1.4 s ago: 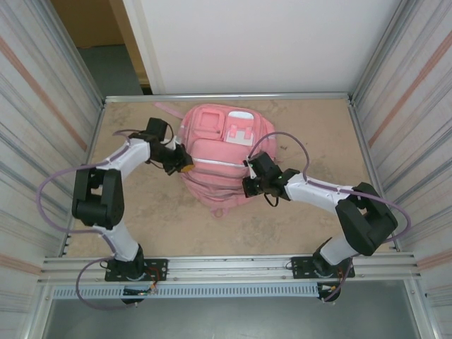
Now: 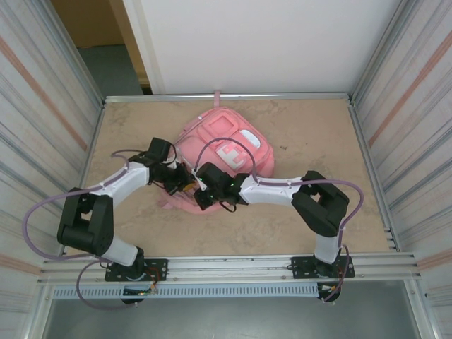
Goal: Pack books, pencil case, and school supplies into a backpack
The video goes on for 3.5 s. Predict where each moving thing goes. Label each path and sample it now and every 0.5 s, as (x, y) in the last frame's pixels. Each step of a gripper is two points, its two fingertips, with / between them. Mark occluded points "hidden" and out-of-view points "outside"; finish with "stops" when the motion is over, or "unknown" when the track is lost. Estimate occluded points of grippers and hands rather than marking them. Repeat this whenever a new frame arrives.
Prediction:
robot's left gripper: (195, 183)/(196, 182) (203, 180)/(203, 180) (183, 147)/(197, 145) (132, 149)/(160, 145) (146, 157)/(170, 162) (141, 156)/(164, 159) stops
robot's right gripper: (196, 197)/(197, 197) (225, 189)/(226, 188) (237, 171)/(259, 160) (306, 162)/(333, 165) (302, 172)/(325, 175) (301, 155)/(324, 157) stops

